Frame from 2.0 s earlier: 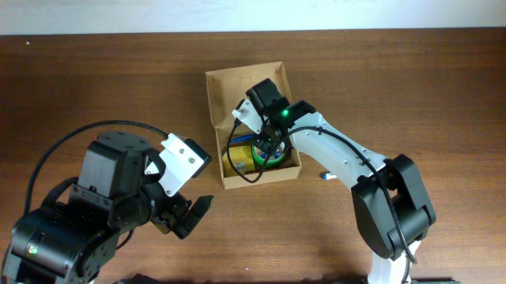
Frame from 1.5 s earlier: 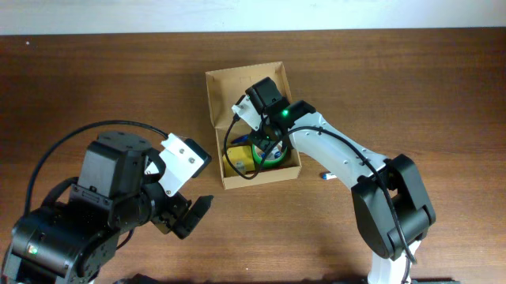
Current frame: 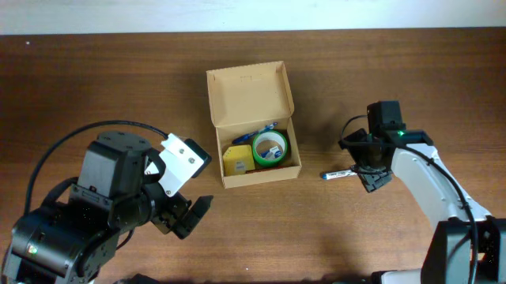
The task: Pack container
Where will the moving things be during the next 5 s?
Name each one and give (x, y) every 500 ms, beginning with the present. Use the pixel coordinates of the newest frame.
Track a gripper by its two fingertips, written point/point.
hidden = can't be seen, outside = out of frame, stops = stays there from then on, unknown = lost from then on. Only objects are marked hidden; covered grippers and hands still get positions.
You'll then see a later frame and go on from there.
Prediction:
white marker with blue cap: (346, 173) (346, 171) (343, 164) (336, 120) (283, 125) (266, 144) (263, 158) (261, 164) stops
robot's left gripper: (171, 164)/(210, 199) (171, 163)/(210, 199) (171, 164)/(210, 199) (171, 164)/(210, 199) (172, 164)/(210, 199) (172, 164)/(210, 199) (172, 164)/(210, 199) (172, 164)/(210, 199) (172, 164)/(210, 199) (160, 159)/(201, 193) (173, 128)/(218, 156)
robot's right gripper: (345, 149)/(363, 180) (342, 155)/(353, 177) (344, 167)/(344, 167) (344, 122)/(345, 123) (270, 124)/(271, 123) (258, 152)/(258, 152) (262, 159)/(262, 158) (263, 168)/(259, 154) (259, 136)/(259, 136) (321, 92)/(321, 92) (303, 96)/(335, 83)

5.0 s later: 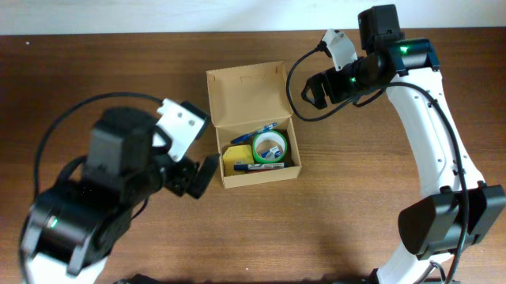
cardboard box with hinged lid: (254, 125) (254, 125) (254, 125) (256, 123) (258, 130) (259, 147) (259, 151) stops
robot's left gripper: (170, 129)/(215, 158) (196, 99)/(196, 99) (193, 95)/(193, 95) (221, 83)/(221, 83) (229, 69)/(229, 69) (243, 112)/(243, 112) (235, 145)/(235, 145) (233, 168)/(233, 168) (196, 181)/(196, 181) (152, 206)/(197, 226) (146, 200)/(189, 208)
robot's right gripper: (304, 97)/(335, 83) (313, 77)/(313, 77) (309, 80)/(309, 80) (279, 85)/(279, 85) (285, 78)/(285, 78) (292, 121)/(292, 121) (297, 133)/(297, 133) (292, 167)/(292, 167) (317, 144)/(317, 144) (342, 219)/(379, 183) (341, 218)/(378, 183)

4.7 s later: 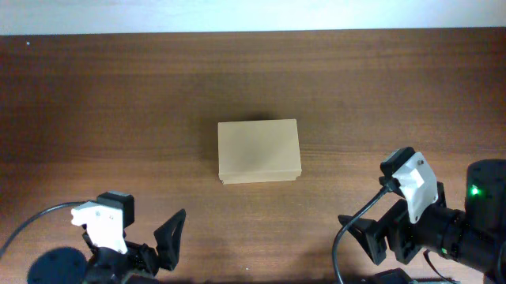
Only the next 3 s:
robot's left gripper: (137, 203)/(184, 214) (155, 194)/(196, 206) (164, 200)/(202, 212) stops
robot's right gripper: (341, 219)/(378, 183) (341, 218)/(378, 183) (341, 218)/(378, 183) (341, 218)/(379, 183) (322, 208)/(357, 179) (316, 222)/(346, 196) (316, 222)/(346, 196)

